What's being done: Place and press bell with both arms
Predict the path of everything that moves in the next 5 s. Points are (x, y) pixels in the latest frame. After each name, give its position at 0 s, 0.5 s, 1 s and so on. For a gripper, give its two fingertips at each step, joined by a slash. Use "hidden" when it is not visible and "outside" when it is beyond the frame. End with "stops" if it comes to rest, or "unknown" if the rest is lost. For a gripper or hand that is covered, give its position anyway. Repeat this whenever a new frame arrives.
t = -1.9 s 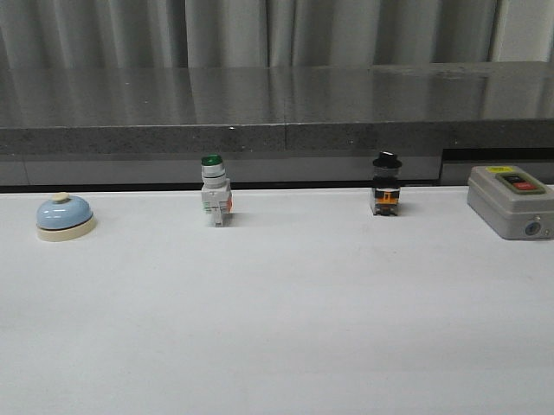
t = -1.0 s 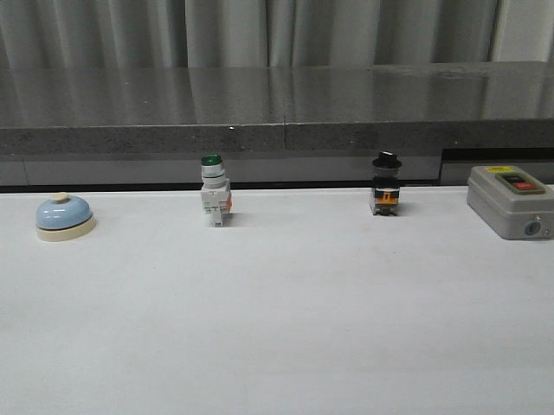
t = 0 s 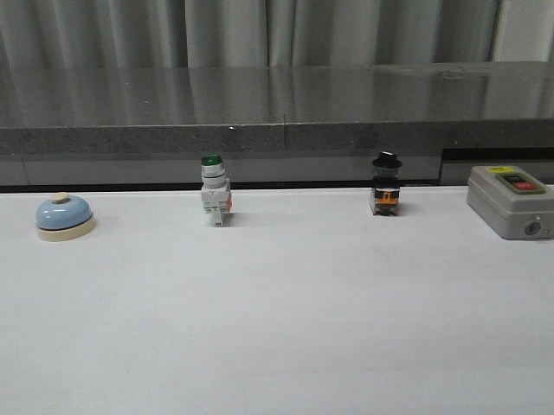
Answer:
blue and cream desk bell: (65, 217) (65, 217) (65, 217) (65, 217) (65, 217) (88, 171) (112, 125) (176, 107) (277, 191) (286, 253) (289, 263)
robot's left gripper: outside outside outside/(49, 114) (30, 178)/(87, 174) (35, 221)/(90, 219) (46, 233)/(88, 231) (47, 161)/(89, 159) (157, 112)/(200, 113) (268, 211)/(312, 221) (266, 256)/(313, 271) (269, 243)/(316, 257)

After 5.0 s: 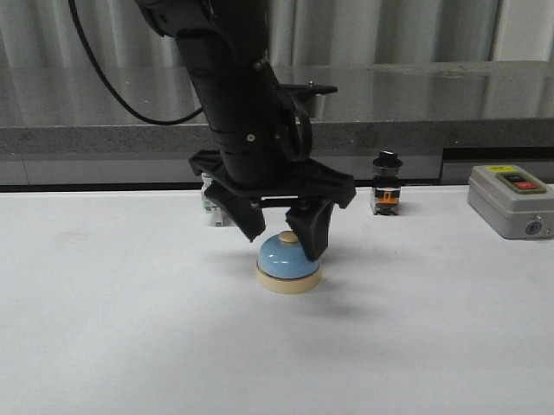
robot's left gripper: (269, 243)/(316, 257) (250, 133)/(251, 133) (53, 83)/(53, 83) outside outside stops

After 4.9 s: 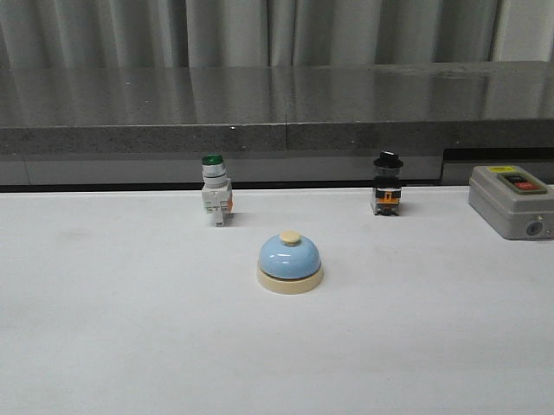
robot's right gripper: outside (528, 65)/(528, 65) (342, 140)/(342, 140) (287, 212)/(287, 212) (289, 233)/(289, 233) (316, 141)/(316, 141) (523, 50)/(523, 50) outside outside stops

